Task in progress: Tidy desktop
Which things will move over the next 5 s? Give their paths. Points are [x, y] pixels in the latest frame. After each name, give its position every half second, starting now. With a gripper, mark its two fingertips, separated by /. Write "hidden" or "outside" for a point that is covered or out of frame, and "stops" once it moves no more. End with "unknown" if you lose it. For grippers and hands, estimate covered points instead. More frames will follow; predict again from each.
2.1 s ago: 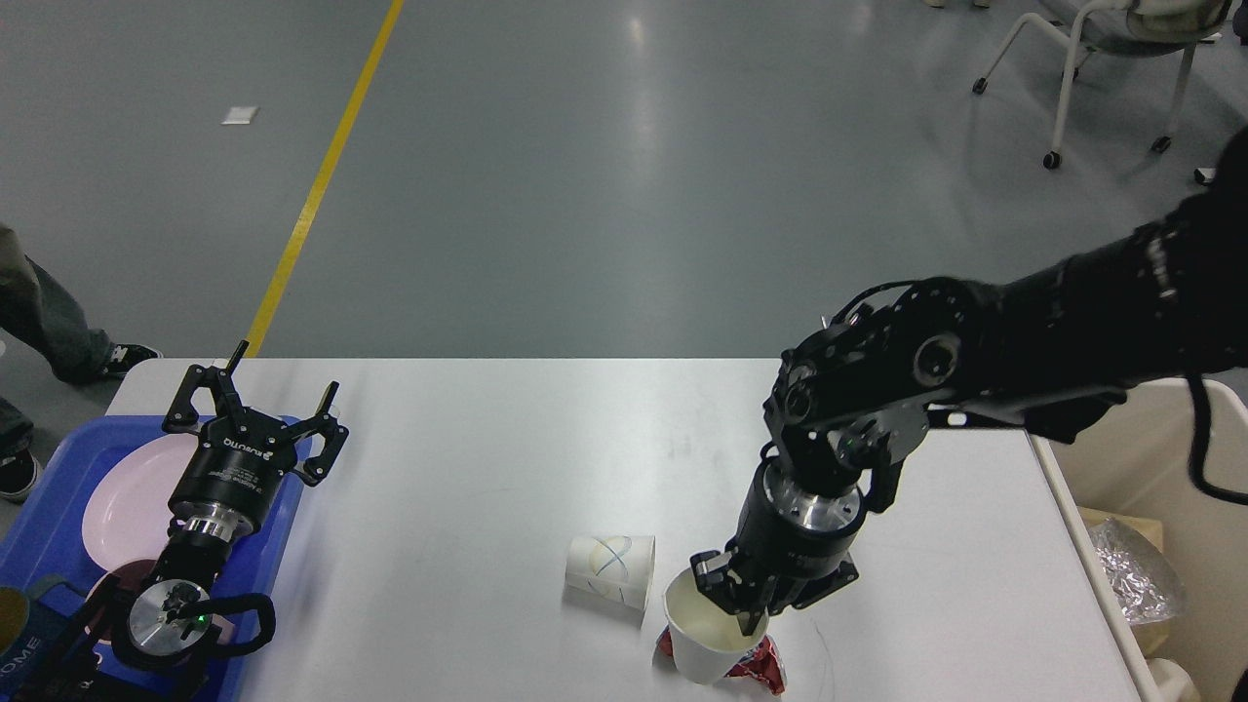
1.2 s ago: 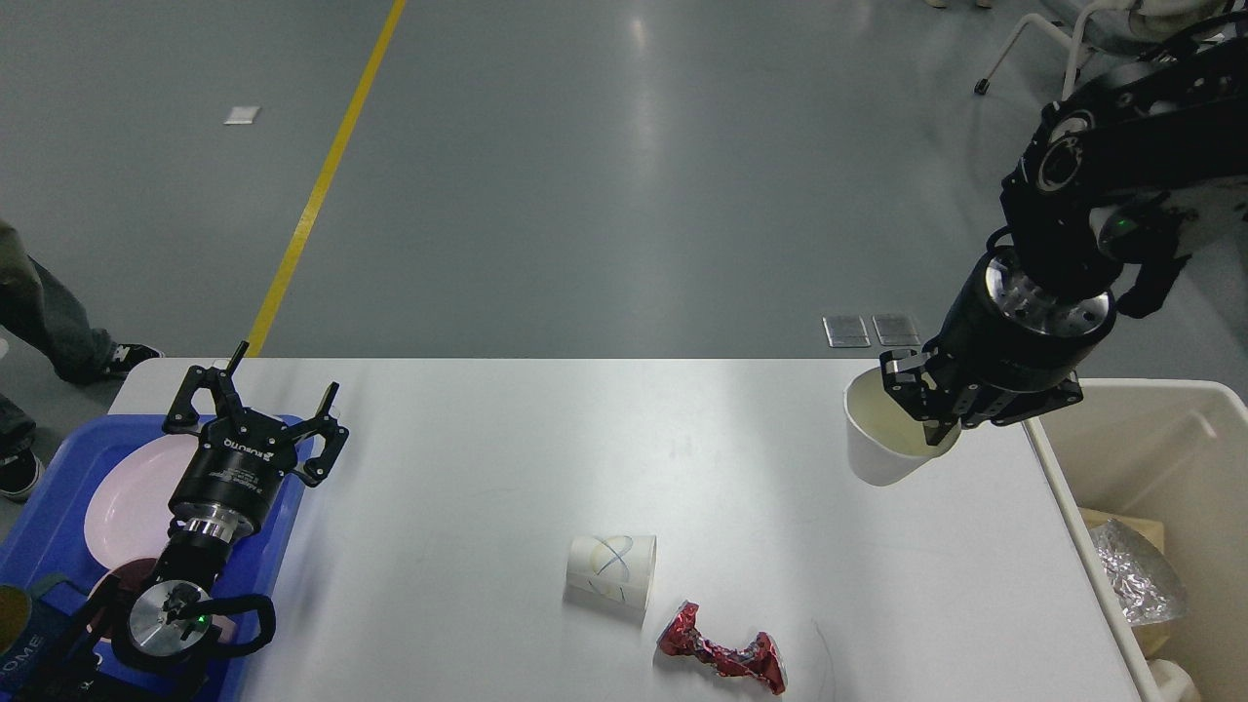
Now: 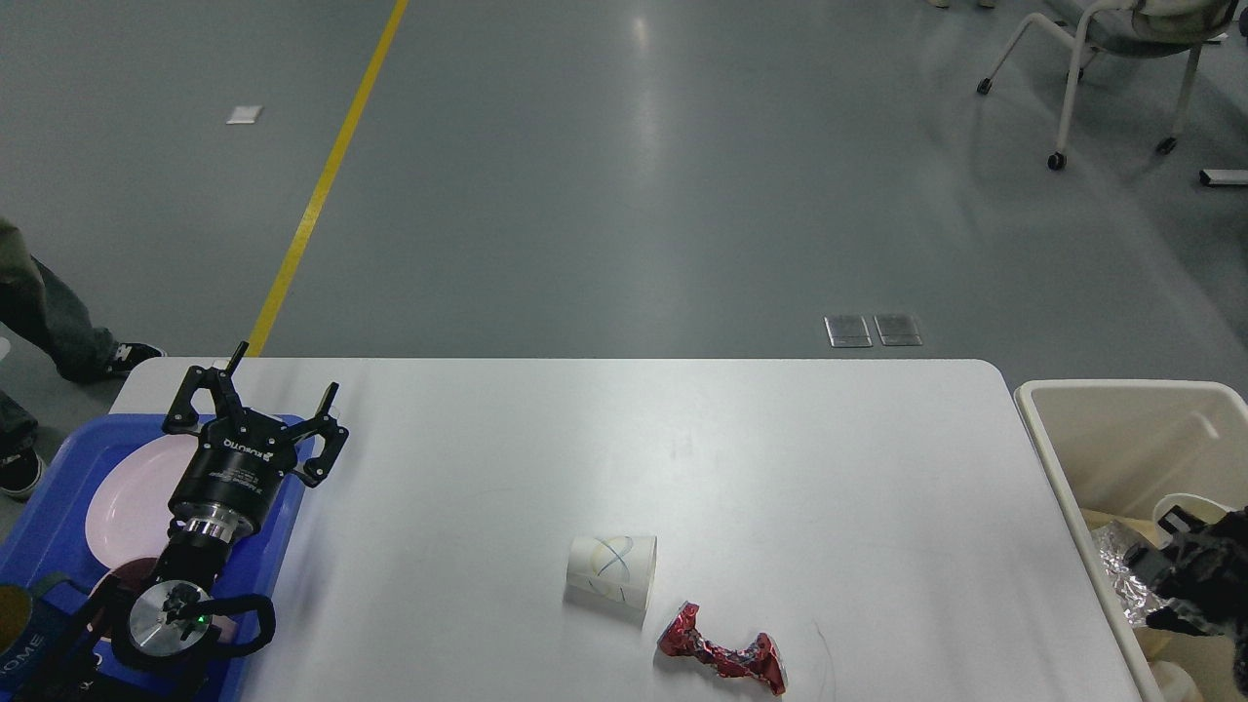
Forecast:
plain white paper cup: [1189, 534] [1176, 558] [1146, 562] [1119, 566] [1115, 569] stops
robot's right gripper: outside [1228, 574]/[1228, 574] [1200, 525]/outside [1200, 507]/outside [1139, 433]/[1231, 474] [966, 336]/[1075, 338] [839, 392]/[958, 383] [833, 376]/[950, 370] [825, 351]/[938, 347] [768, 433]/[840, 381] [643, 536]/[696, 480]

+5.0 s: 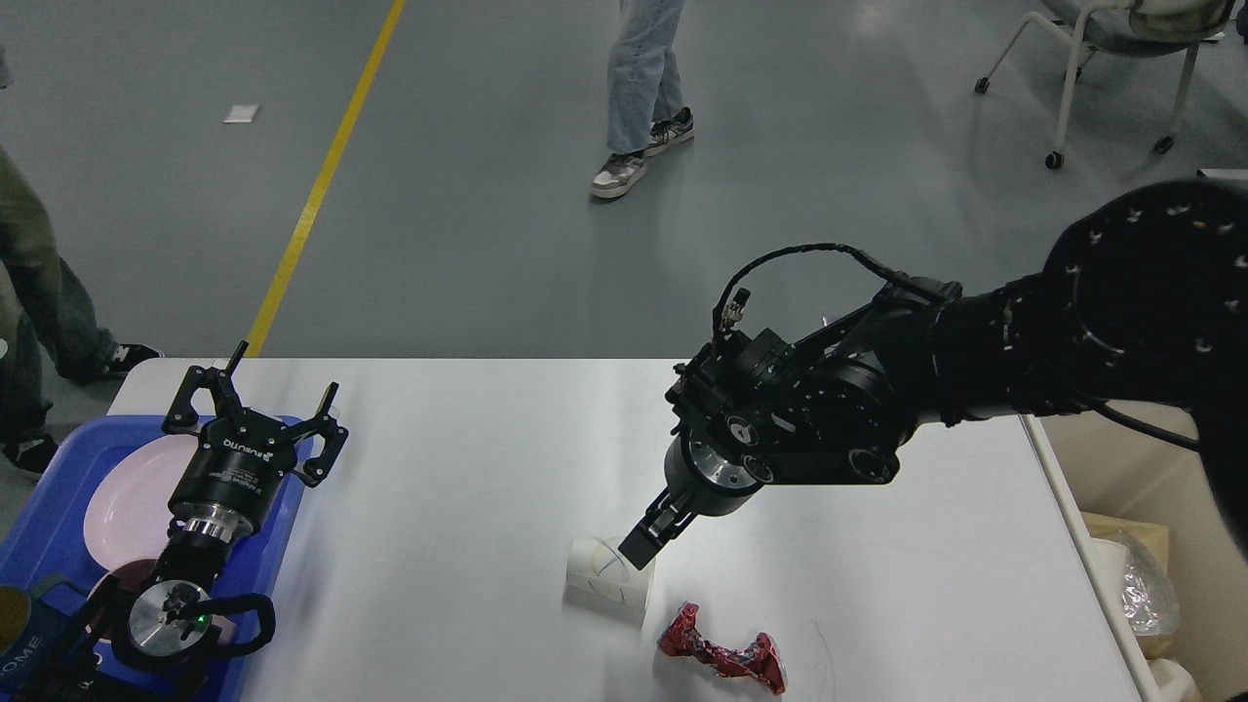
white paper cup with crossed lines: [610, 569] [610, 569] [608, 569] [606, 597] [606, 629] [609, 638] [610, 629] [617, 587] [684, 438] [815, 376] [905, 384]
robot's right gripper: [646, 533]/[700, 477] [580, 544]/[632, 488] [573, 582]/[616, 518] [582, 590]/[619, 522] [579, 639]/[613, 565] [588, 674]/[618, 603] [609, 662]/[629, 615] [616, 613]/[616, 613] [654, 476]/[654, 476] [818, 364]/[818, 364] [926, 367]/[926, 367]

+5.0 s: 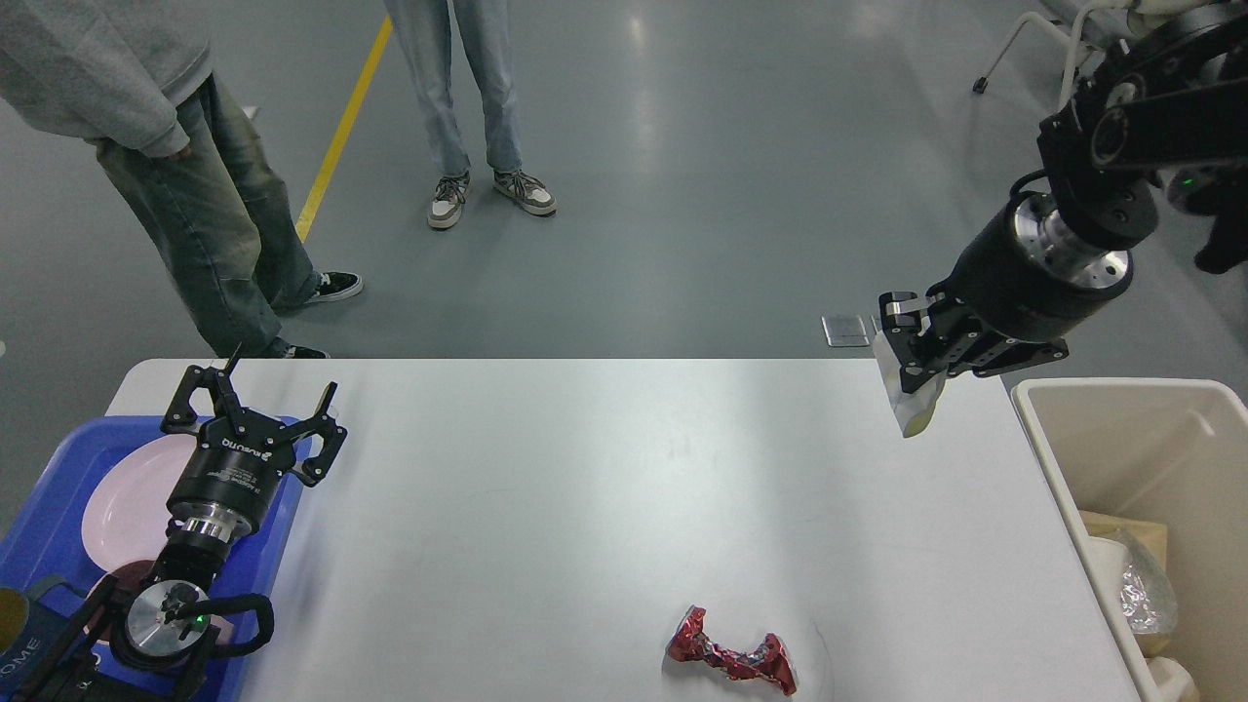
white paper cup with crossed lines: [911, 384] [1166, 324] [1189, 421] [1209, 518] [1211, 590] [1166, 637] [1139, 644] stops
robot's right gripper: [933, 365]/[933, 365] [1180, 316]/[1180, 316] outside [1223, 562]/[1223, 562] [1173, 562]/outside [1172, 552]/outside [1162, 469]/[1246, 513] [1010, 346]/[1108, 366] [895, 416]/[1013, 419] [861, 415]/[976, 412] [834, 459]/[938, 435]

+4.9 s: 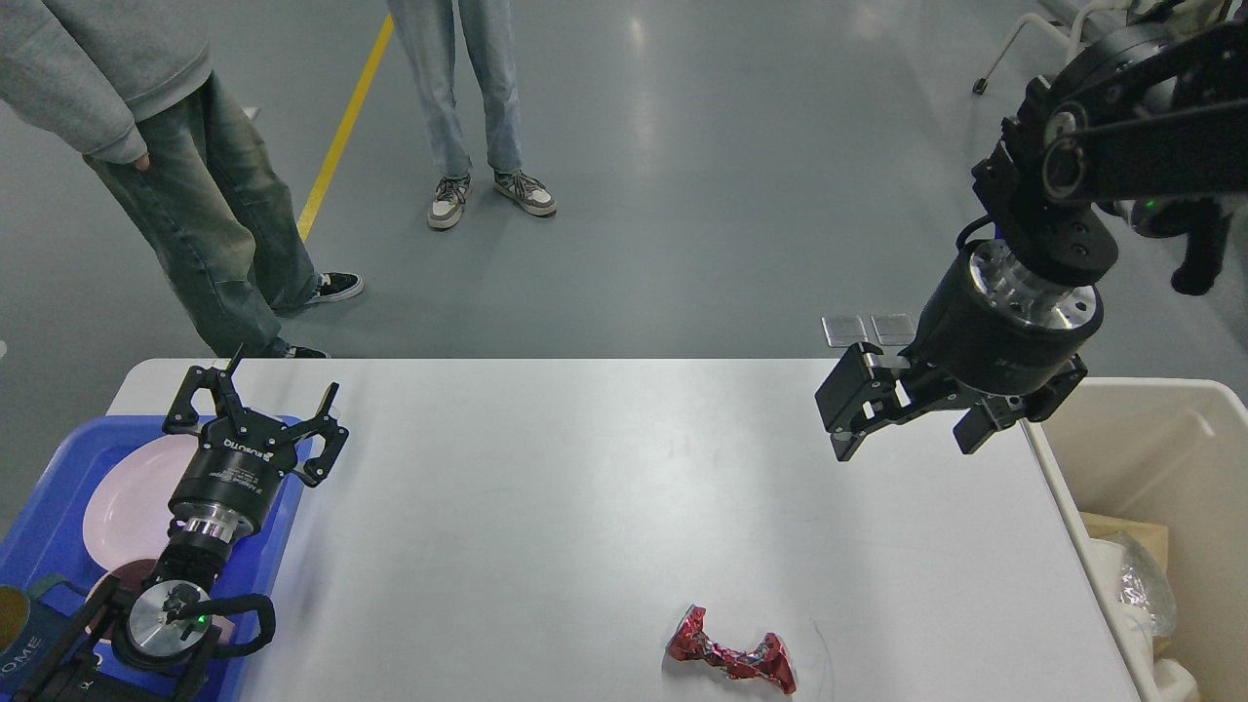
crushed red can: [731, 653] [731, 653] [731, 653] [731, 653] [731, 653] [750, 644] [768, 625] [849, 486] [936, 395] [993, 374] [1147, 360]
robot's right gripper: [838, 451]/[948, 438] [783, 573]/[847, 508] [753, 700]/[783, 616] [706, 689]/[741, 615] [697, 688]/[723, 633] [751, 656]/[751, 656] [758, 643]/[758, 643] [844, 494]/[844, 494] [911, 392]/[911, 392] [968, 361]/[968, 361] [1133, 337]/[1133, 337]

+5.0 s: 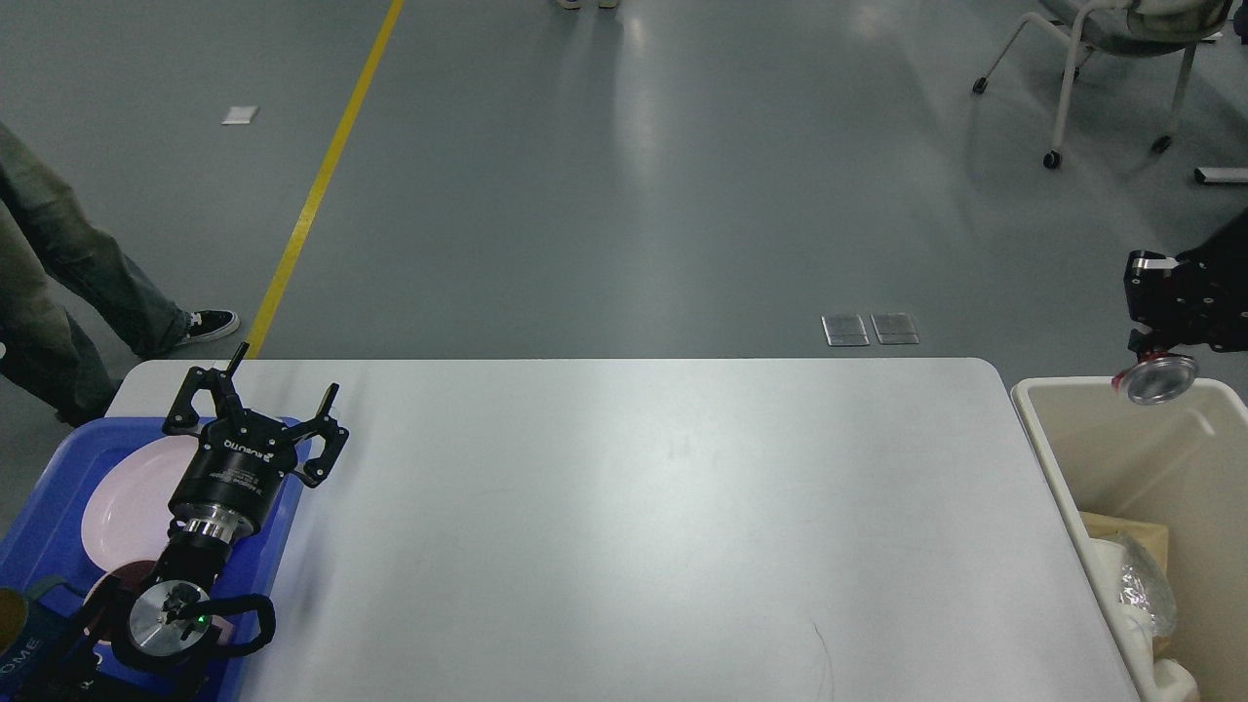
crushed red can: [1156, 359] [1223, 484] [1217, 530] [1155, 571] hidden hidden hidden hidden hidden hidden hidden
robot's right gripper: [1143, 338]/[1143, 338] [1241, 438]/[1241, 438] [1194, 549]/[1194, 549] [1151, 529]/[1239, 572] [1158, 520]/[1246, 562] [1166, 488]/outside [1191, 430]/outside [1191, 280]/[1215, 355] [1094, 168]/[1032, 240] [980, 283]/[912, 335] [1013, 303]/[942, 351]

